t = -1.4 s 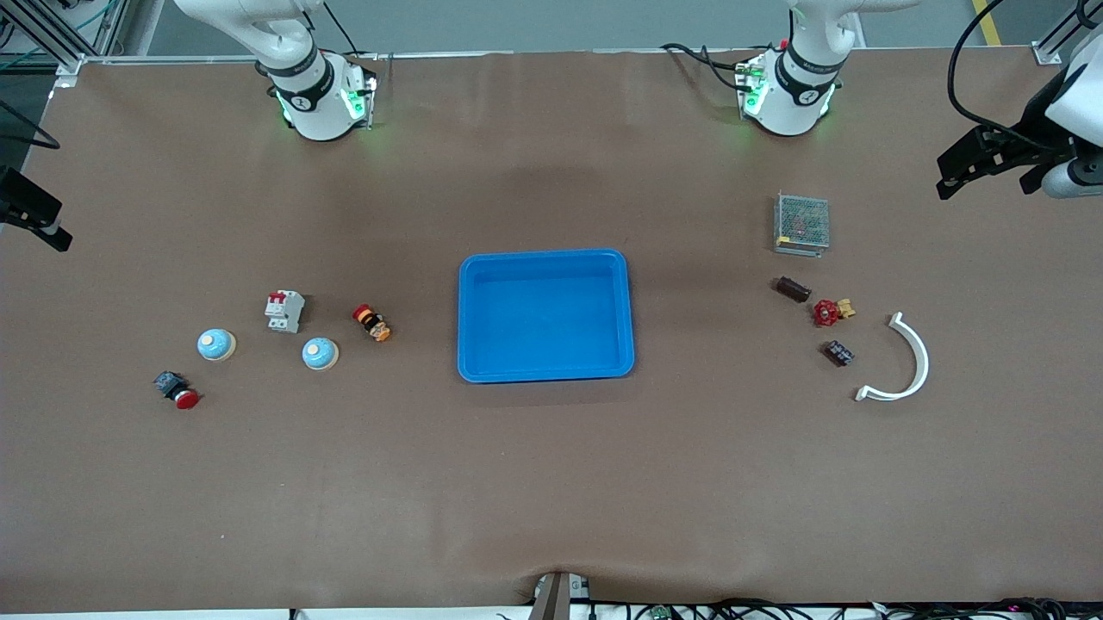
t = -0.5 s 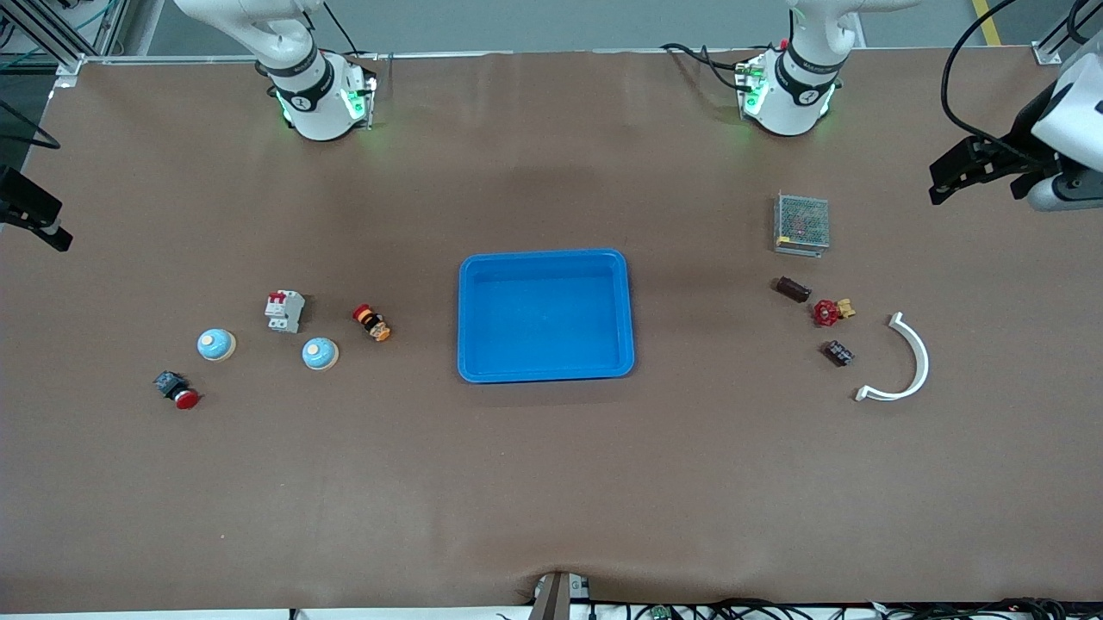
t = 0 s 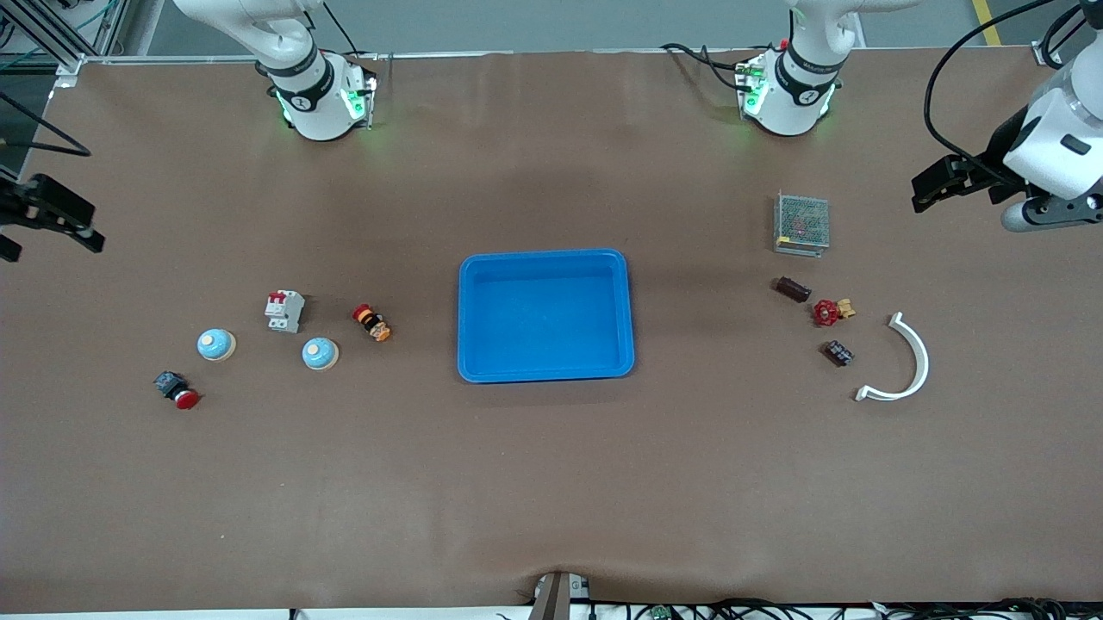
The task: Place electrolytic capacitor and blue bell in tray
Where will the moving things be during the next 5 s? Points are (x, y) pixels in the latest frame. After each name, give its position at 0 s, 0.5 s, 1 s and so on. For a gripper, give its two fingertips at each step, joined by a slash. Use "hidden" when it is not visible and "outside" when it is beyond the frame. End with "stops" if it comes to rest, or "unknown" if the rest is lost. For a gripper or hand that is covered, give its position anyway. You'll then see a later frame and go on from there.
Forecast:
robot's left gripper: (918, 207)/(988, 199) (886, 223)/(948, 209) (845, 258)/(895, 236) (822, 275)/(858, 245) (809, 290)/(837, 255) (803, 292)/(829, 258) (793, 295)/(816, 259) (788, 303)/(809, 267) (780, 304)/(799, 272) (788, 303)/(803, 275) (787, 297)/(796, 281)
robot's right gripper: (22, 256)/(99, 247) (105, 293)/(172, 281) (170, 338)/(230, 326) (212, 342)/(266, 329) (231, 345)/(282, 332) (251, 343)/(300, 330) (269, 343)/(316, 330) (281, 348)/(326, 334) (287, 354)/(331, 341) (294, 357)/(337, 343) (297, 358)/(340, 345)

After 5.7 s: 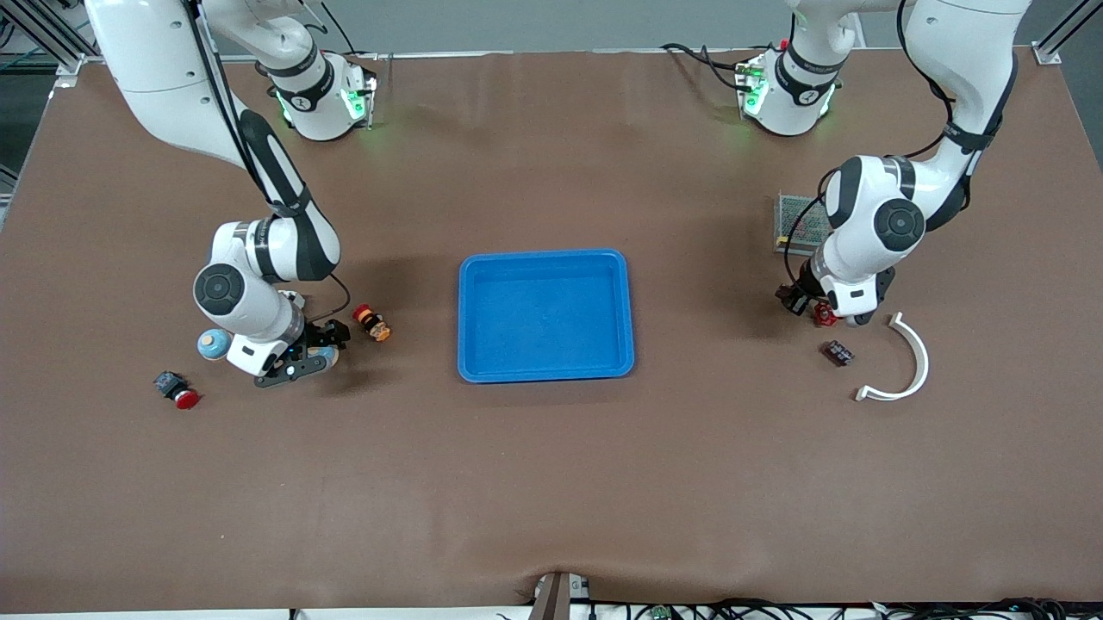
light blue bell: (321, 353) (321, 353) (319, 357) (317, 361) (329, 353) (374, 331) (429, 309) (455, 305) (480, 301) (498, 297) (501, 295)
dark brown electrolytic capacitor: (791, 296) (772, 308) (714, 308) (650, 291) (607, 286) (594, 288) stops
robot's left gripper: (787, 303)/(793, 292) (767, 315)/(773, 303) (710, 314)/(716, 302) (645, 298)/(653, 286) (603, 291)/(609, 280) (593, 291)/(600, 279) (585, 294)/(590, 281) (588, 309)/(598, 279) (613, 330)/(630, 286) (645, 348)/(667, 305) (728, 360)/(761, 319)
robot's right gripper: (297, 358)/(340, 345) (305, 359)/(335, 349) (303, 362)/(334, 352) (303, 361)/(334, 352) (313, 354)/(344, 348) (356, 326)/(389, 325) (420, 299)/(453, 304) (458, 293)/(489, 301) (480, 286)/(510, 293) (485, 286)/(515, 292) (489, 289)/(518, 294)

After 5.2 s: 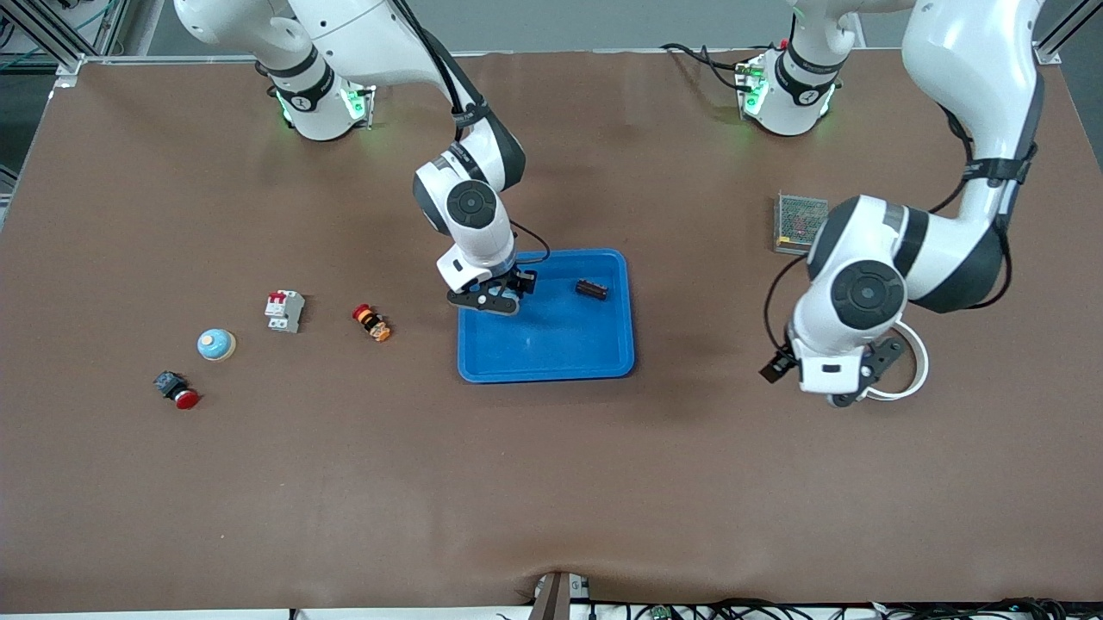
black striped electrolytic capacitor: hidden hidden (838, 353) (838, 353) (838, 353) (838, 354) (839, 355) (837, 365) (820, 372) (788, 374) (737, 368)
robot's left gripper: (771, 367)/(807, 330) (839, 374)/(877, 343) (837, 368)/(871, 339) (843, 364)/(873, 335) (834, 364)/(857, 338) (835, 359)/(846, 346) (835, 360)/(845, 349) (833, 369)/(843, 357) (820, 380)/(830, 368) (787, 382)/(797, 369) (736, 374)/(747, 361)
robot's right gripper: (490, 289)/(520, 293) (491, 290)/(520, 295) (486, 288)/(526, 295) (486, 273)/(531, 280) (412, 264)/(463, 264) (305, 290)/(360, 275) (190, 315)/(244, 291) (155, 325)/(206, 299) (157, 340)/(205, 314) (166, 351)/(209, 323) (177, 352)/(217, 324)

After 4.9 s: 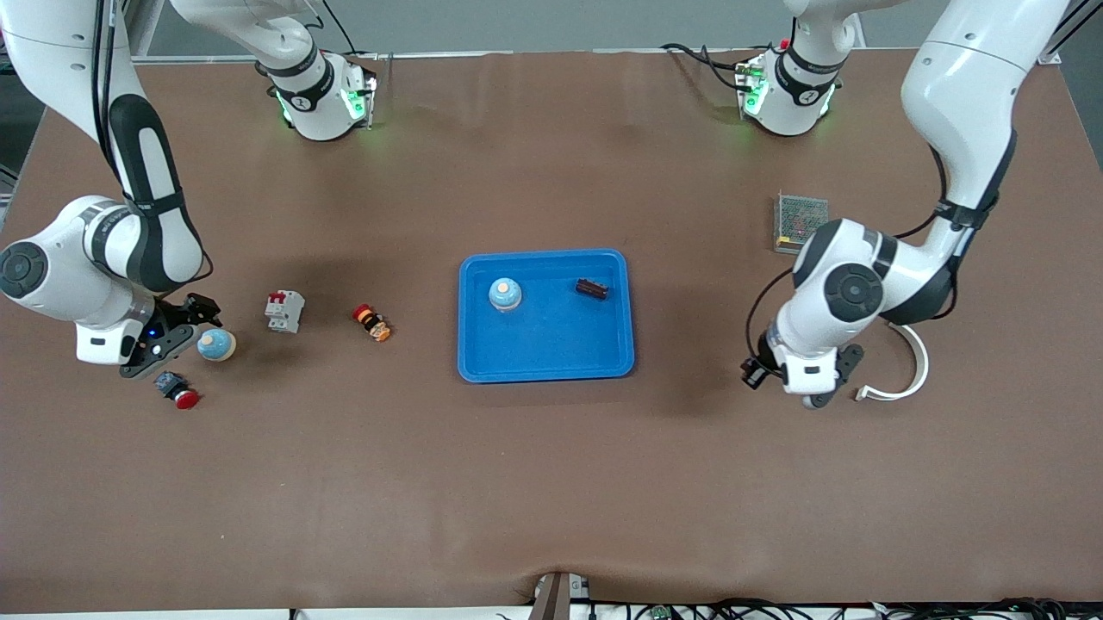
light blue bell: (215, 344) (215, 344) (215, 344) (215, 344) (216, 344) (217, 344) (218, 347) (219, 351) (227, 361) (250, 363) (322, 345)
black striped electrolytic capacitor: (753, 372) (682, 353) (649, 343) (616, 332) (590, 325) (592, 329) (594, 333) stops
robot's left gripper: (750, 377)/(760, 364) (684, 359)/(695, 347) (632, 333)/(645, 323) (599, 326)/(612, 316) (593, 323)/(606, 314) (596, 328)/(609, 319) (592, 340)/(607, 328) (589, 368)/(624, 340) (631, 383)/(673, 357) (687, 397)/(735, 374) (760, 399)/(815, 380)
robot's right gripper: (175, 352)/(216, 324) (179, 353)/(218, 325) (189, 359)/(227, 330) (197, 362)/(234, 333) (199, 362)/(235, 333) (200, 361)/(234, 333) (207, 359)/(231, 338) (209, 362)/(233, 342) (212, 378)/(236, 356) (239, 375)/(266, 355) (307, 353)/(337, 342)

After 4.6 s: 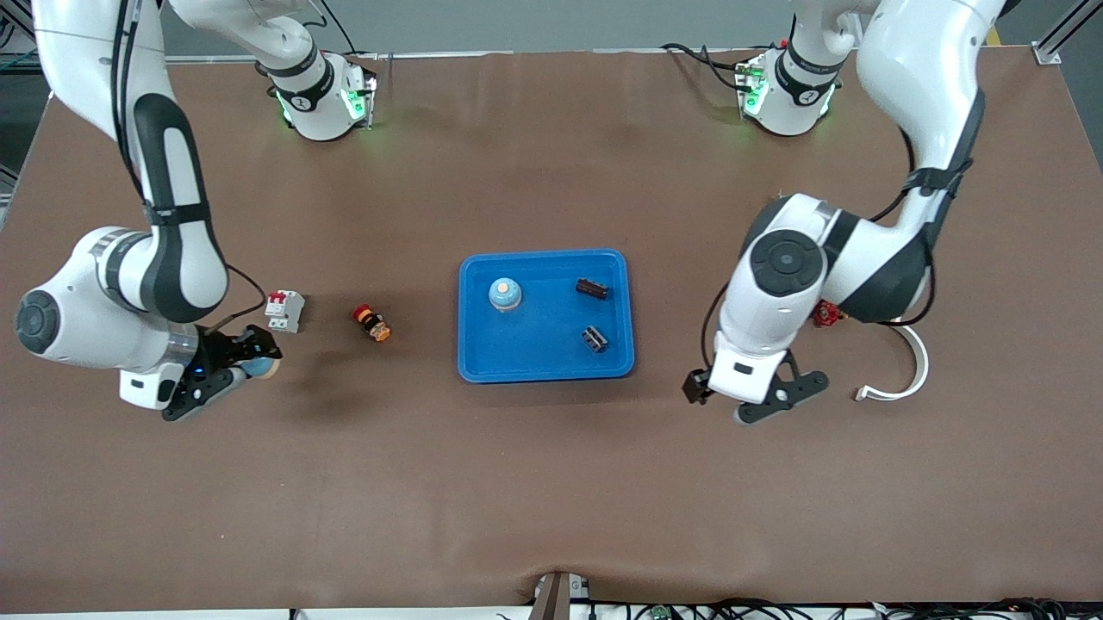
light blue bell: (260, 362) (338, 341) (426, 314) (484, 308) (499, 317) (500, 326) (500, 334) stops
robot's left gripper: (702, 399)/(751, 377) (774, 398)/(831, 379) (833, 373)/(896, 357) (863, 359)/(931, 345) (906, 306)/(980, 300) (932, 254)/(1008, 251) (921, 211)/(996, 208) (928, 199)/(1004, 197) (925, 198)/(1001, 196) stops
robot's right gripper: (251, 372)/(279, 354) (324, 347)/(355, 338) (418, 311)/(452, 311) (480, 300)/(513, 304) (481, 316)/(513, 320) (486, 329)/(517, 333) (481, 339)/(512, 343) (479, 341)/(510, 345) (481, 342)/(512, 345) (477, 339)/(521, 343) (474, 315)/(521, 318)

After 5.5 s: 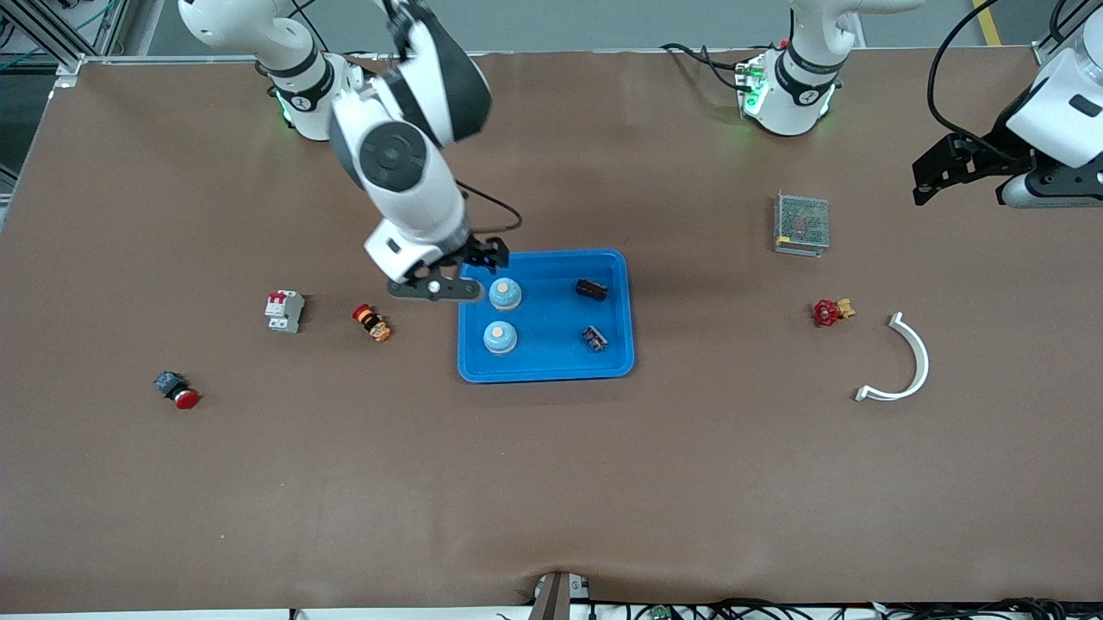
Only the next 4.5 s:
robot's right gripper: (439, 267)/(492, 269) (335, 203)/(397, 199) (219, 223)/(284, 215) (123, 241)/(192, 234) (26, 245)/(100, 244) outside/(67, 246) (9, 252)/(81, 253) (11, 252)/(82, 254) (20, 256)/(90, 256) (19, 257)/(90, 257)

